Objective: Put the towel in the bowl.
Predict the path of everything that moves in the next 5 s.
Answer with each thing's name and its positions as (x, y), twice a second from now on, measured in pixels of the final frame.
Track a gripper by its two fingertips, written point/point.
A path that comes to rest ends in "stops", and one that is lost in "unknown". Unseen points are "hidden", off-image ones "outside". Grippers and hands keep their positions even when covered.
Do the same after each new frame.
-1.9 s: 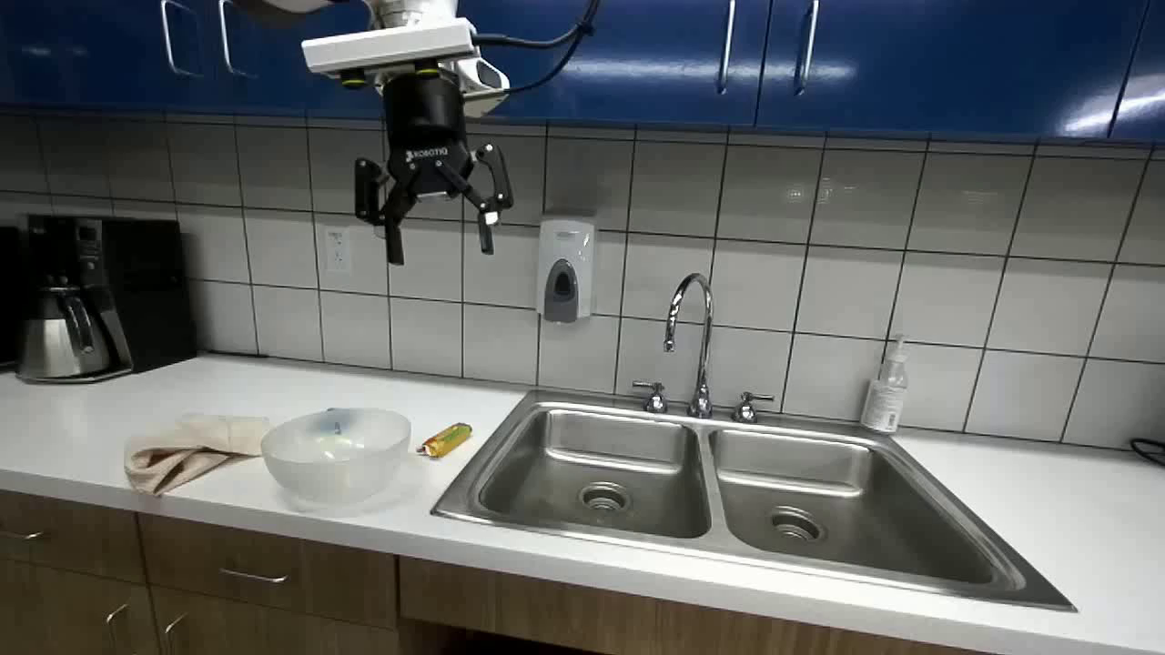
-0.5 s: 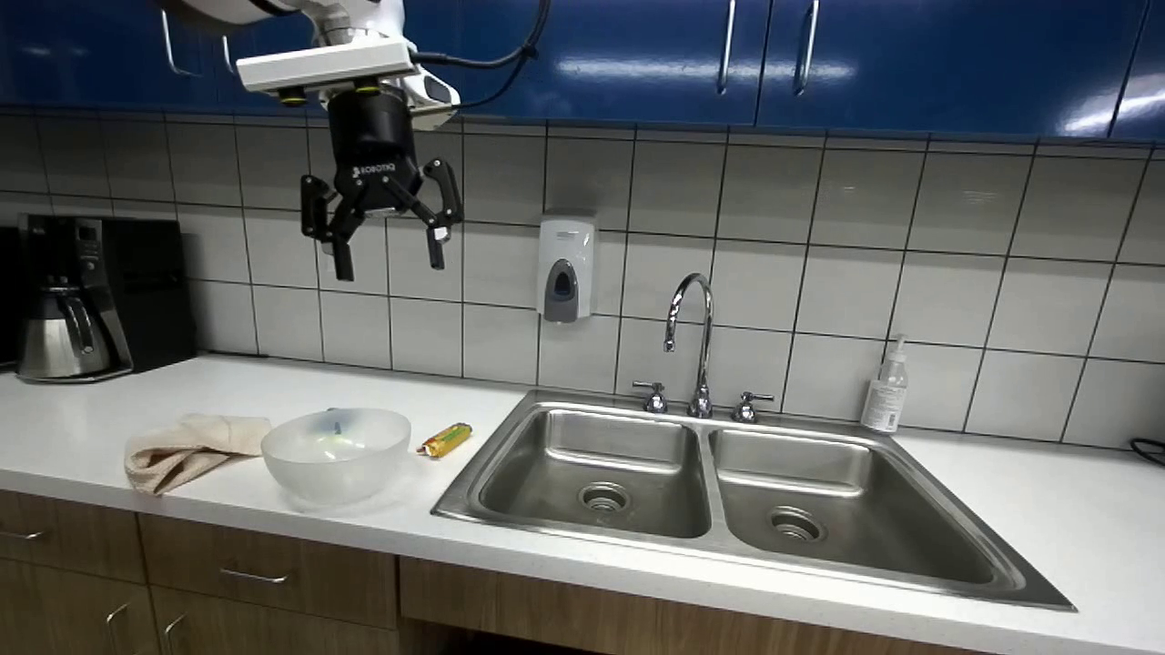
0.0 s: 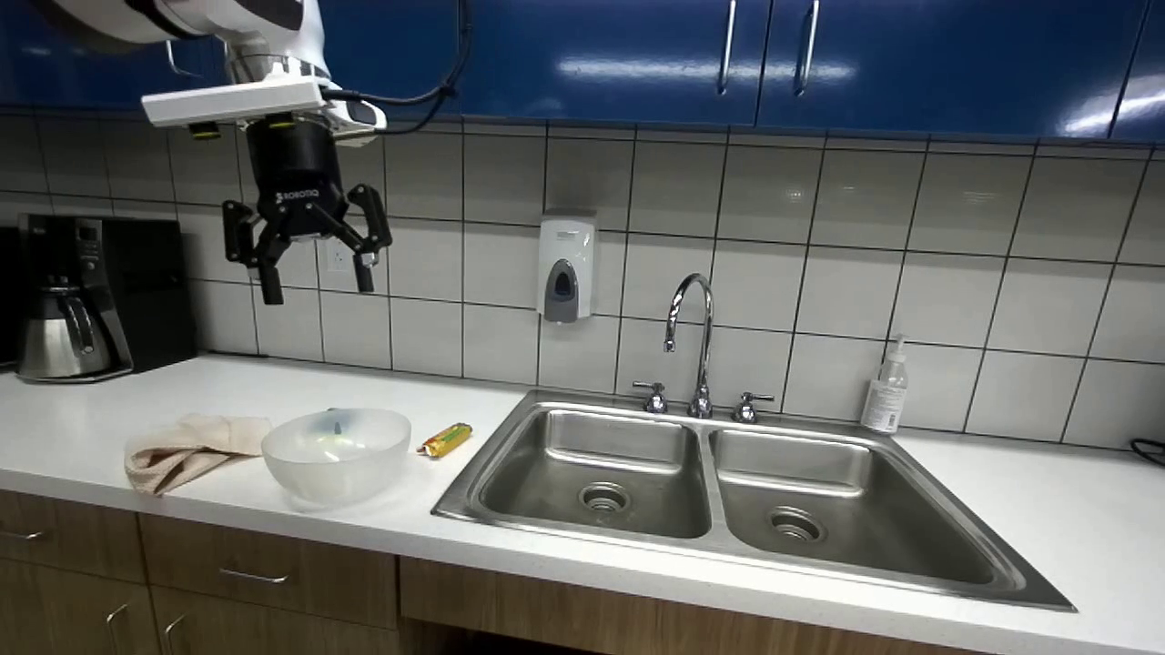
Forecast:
gripper: (369, 292)/(282, 303) (299, 314)/(218, 320) (257, 319)/(180, 324) (234, 338)/(159, 342) (221, 355)/(147, 359) (209, 372)/(136, 376) (199, 401)/(127, 405) (198, 420)/(127, 424) (202, 432)/(133, 437) (222, 444)/(158, 450) (228, 455)/(164, 460)

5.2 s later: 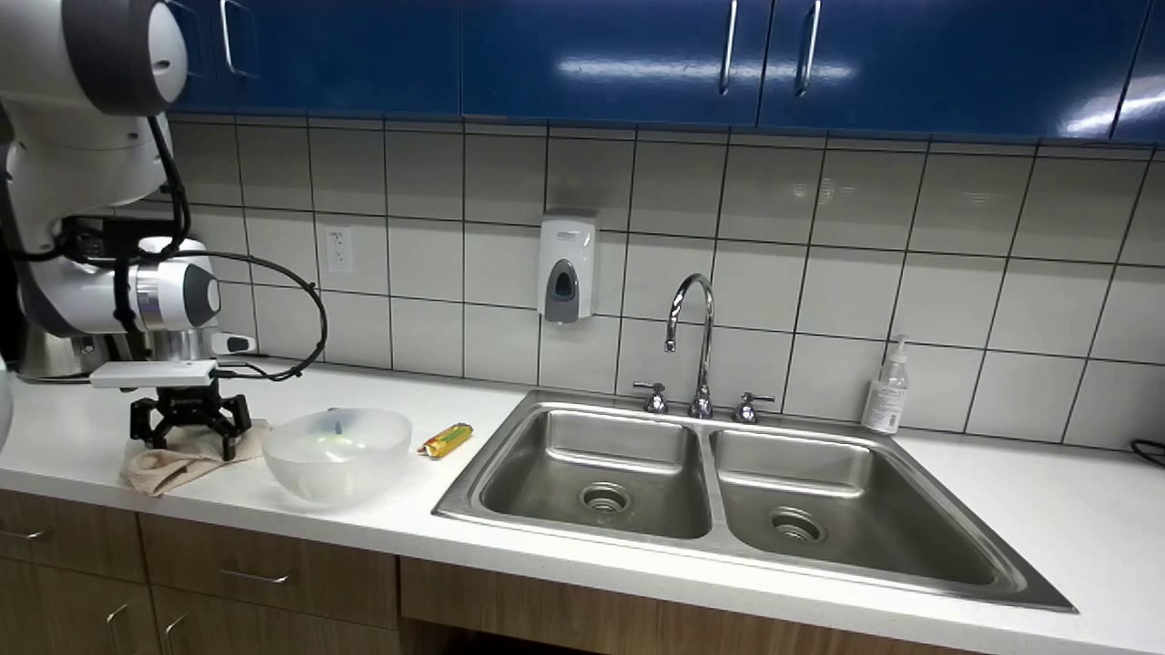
beige towel: (189, 451) (191, 450) (193, 449) (196, 438) (207, 404) (226, 381) (249, 363) (278, 359) (320, 385) (332, 405) (333, 423)
gripper: (228, 458)/(164, 463) (214, 461)/(177, 464) (197, 461)/(192, 461) (198, 456)/(193, 456) (202, 408)/(196, 409) (205, 360)/(199, 360) (229, 339)/(223, 340) (276, 356)/(271, 357) (318, 382)/(313, 383) (324, 410)/(319, 411) (320, 434)/(314, 434)

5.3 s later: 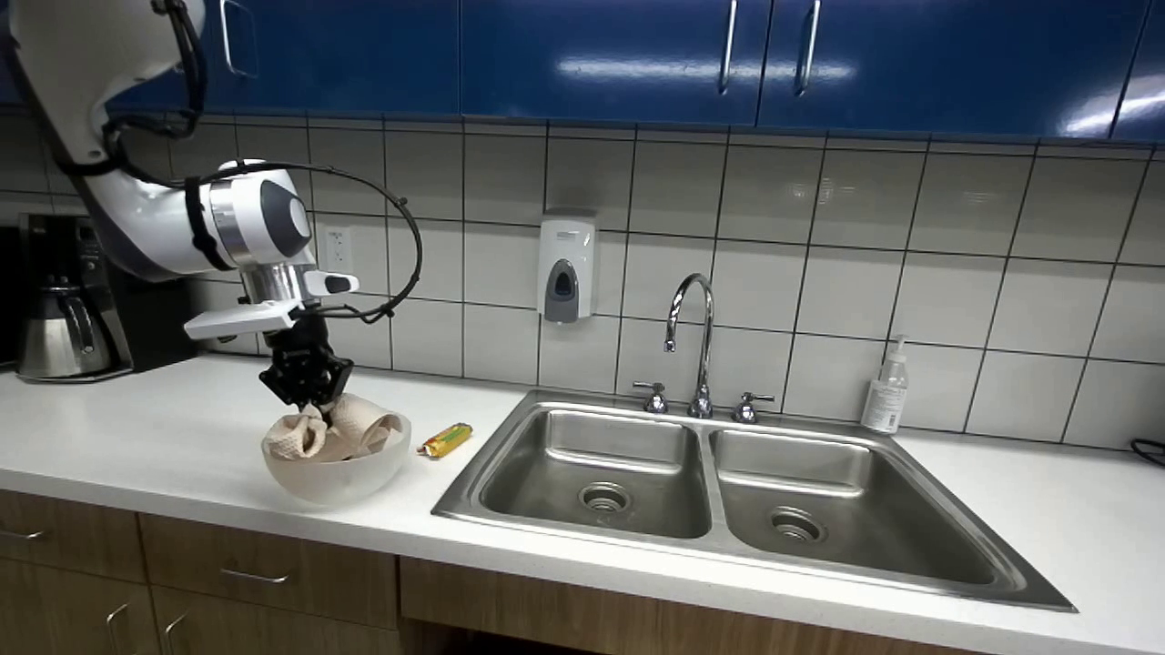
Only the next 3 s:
gripper: (324, 429)/(319, 430) (339, 432)/(321, 434) (351, 426)/(303, 431) (347, 415)/(292, 422) (331, 408)/(272, 416) (291, 402)/(220, 414) unknown

